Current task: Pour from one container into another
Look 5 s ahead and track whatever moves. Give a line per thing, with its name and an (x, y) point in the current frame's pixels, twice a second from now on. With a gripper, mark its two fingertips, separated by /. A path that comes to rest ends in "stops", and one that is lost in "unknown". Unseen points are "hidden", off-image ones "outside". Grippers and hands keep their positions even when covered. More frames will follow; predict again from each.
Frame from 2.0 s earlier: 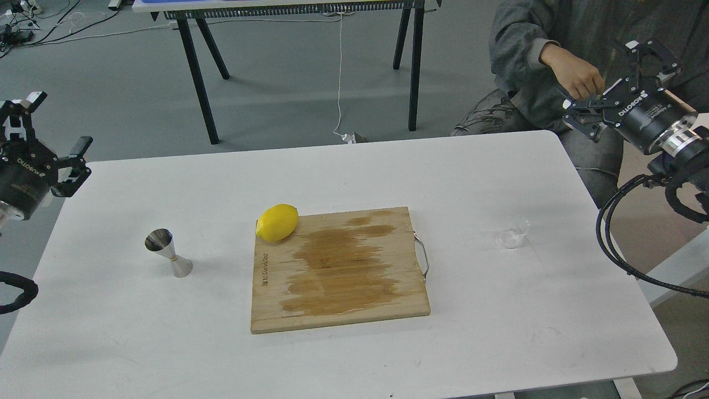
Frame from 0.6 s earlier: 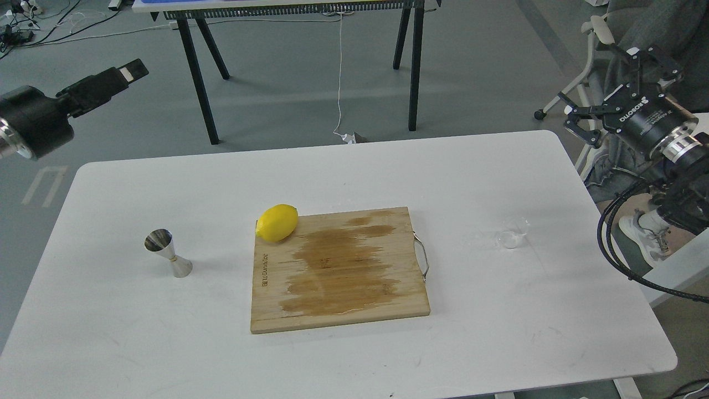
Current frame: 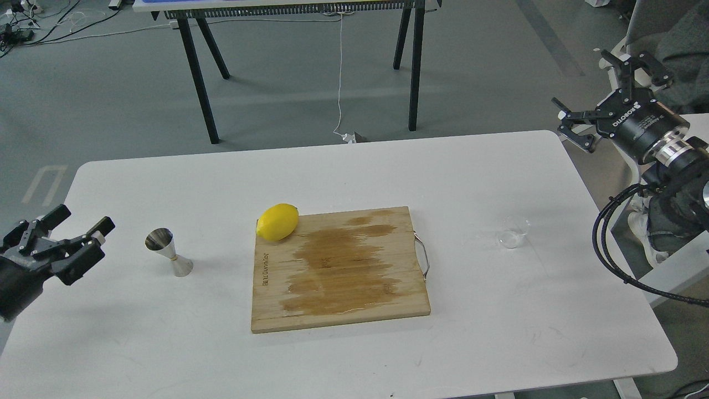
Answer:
steel jigger: (168, 253) (168, 253) (168, 253) (168, 253) (168, 253) (168, 253) (167, 240) (180, 160) (315, 174) (340, 222) (333, 237)
robot's left gripper: (101, 209)/(56, 197) (153, 255)/(116, 251) (164, 269)/(128, 269) (177, 256)/(141, 257) (193, 253)/(158, 253) (189, 246)/(165, 247) (174, 241)/(173, 241) (190, 148)/(189, 148) (330, 166)/(329, 165) (351, 218)/(349, 216) (342, 235)/(337, 230)
robot's right gripper: (604, 51)/(557, 94) (605, 53)/(558, 95) (604, 53)/(558, 95) (605, 51)/(558, 94) (606, 52)/(559, 94) (606, 53)/(560, 95) (606, 57)/(560, 99) (609, 56)/(562, 97) (617, 52)/(570, 93) (613, 102)/(571, 139) (610, 110)/(569, 145)

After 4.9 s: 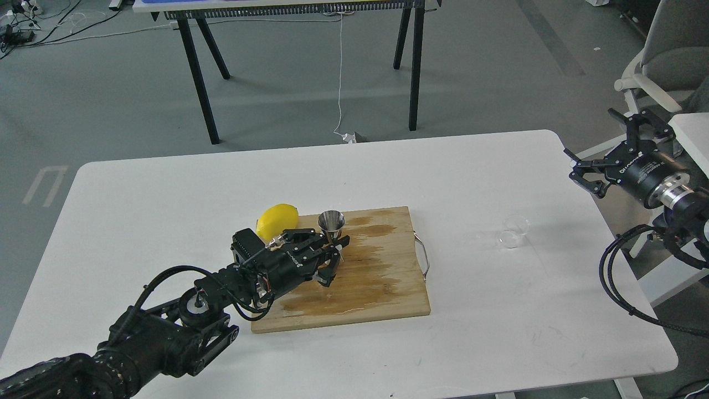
robot's left gripper: (342, 231)/(338, 227) (343, 241)/(333, 231) (348, 250)/(323, 226) (347, 260)/(321, 236) (330, 263)/(304, 239) (303, 258)/(276, 236) (198, 169)/(166, 164) (161, 136)/(151, 160) (147, 149)/(146, 178) (165, 164)/(164, 193) (163, 166)/(162, 196)
robot's right gripper: (610, 110)/(569, 145) (610, 110)/(569, 145) (610, 110)/(568, 145) (606, 111)/(565, 147) (604, 112)/(563, 147) (601, 113)/(560, 148) (599, 110)/(557, 144) (539, 97)/(501, 131) (601, 68)/(551, 82) (592, 176)/(552, 183) (562, 226)/(525, 236)

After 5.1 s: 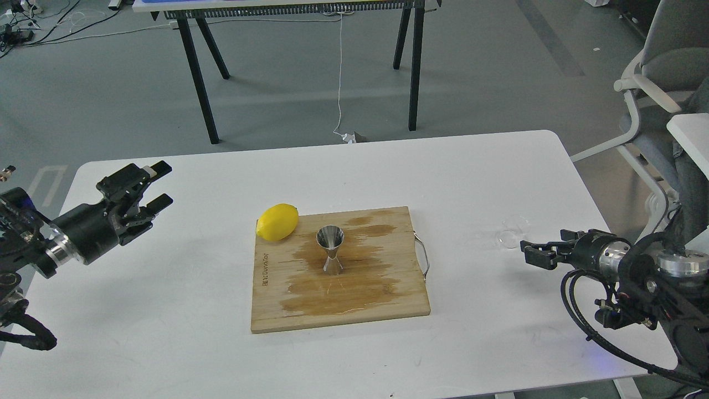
small clear glass cup: (513, 233) (513, 233) (513, 233) (513, 233) (512, 233) (511, 233) (510, 230) (500, 207) (424, 142) (367, 162) (350, 186)
robot's right gripper: (561, 231)/(524, 240) (547, 236)/(511, 245) (539, 224)/(504, 233) (535, 219)/(499, 227) (527, 220)/(495, 228) (520, 222)/(497, 228) (513, 225)/(496, 230) (504, 206)/(489, 212) (427, 125)/(416, 142) (363, 141)/(365, 163) (337, 176)/(346, 193)

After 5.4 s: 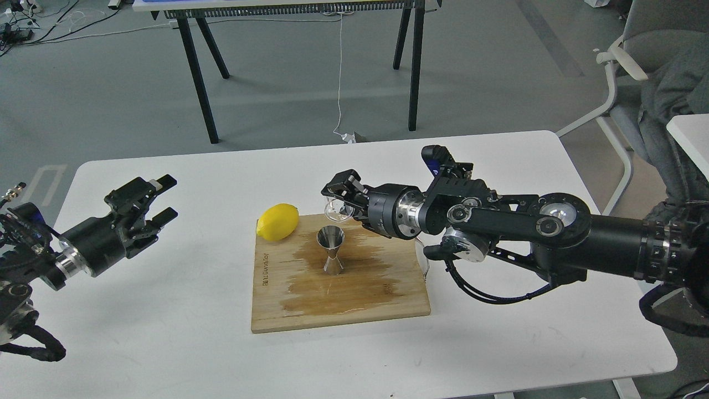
small clear glass cup: (339, 206) (328, 202) (325, 202) (322, 199) (319, 196) (324, 186) (350, 152) (490, 159) (547, 206) (547, 229) (534, 229)
robot's right gripper: (331, 188)/(343, 201) (317, 186)/(330, 197) (318, 194)/(332, 201) (313, 190)/(327, 197) (310, 190)/(324, 194) (313, 189)/(326, 192) (348, 126)/(345, 146) (512, 133)/(495, 136) (556, 207)/(540, 204) (553, 225)/(537, 223) (536, 223)/(520, 222)

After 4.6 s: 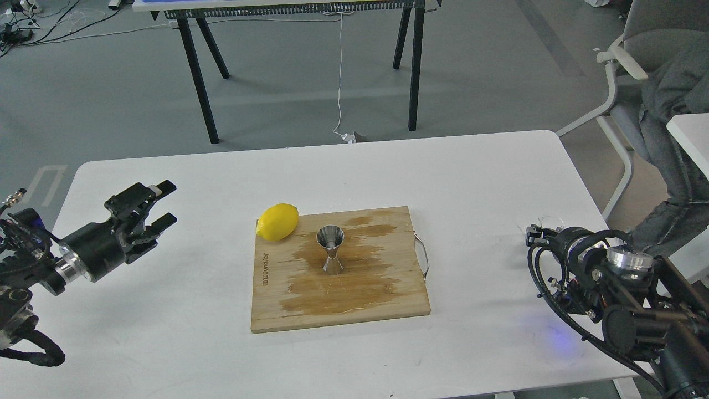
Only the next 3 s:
small clear glass cup: (546, 232) (530, 228) (517, 226) stops
robot's left gripper: (168, 185)/(167, 215) (168, 186)/(167, 215) (168, 186)/(167, 215) (167, 186)/(166, 215) (167, 186)/(166, 215) (161, 177)/(162, 208) (72, 93)/(100, 131)
robot's right gripper: (552, 226)/(535, 224) (531, 221)/(514, 220) (525, 219)/(501, 219) (527, 219)/(499, 219) (535, 215)/(496, 216) (532, 139)/(489, 148) (510, 18)/(464, 63)

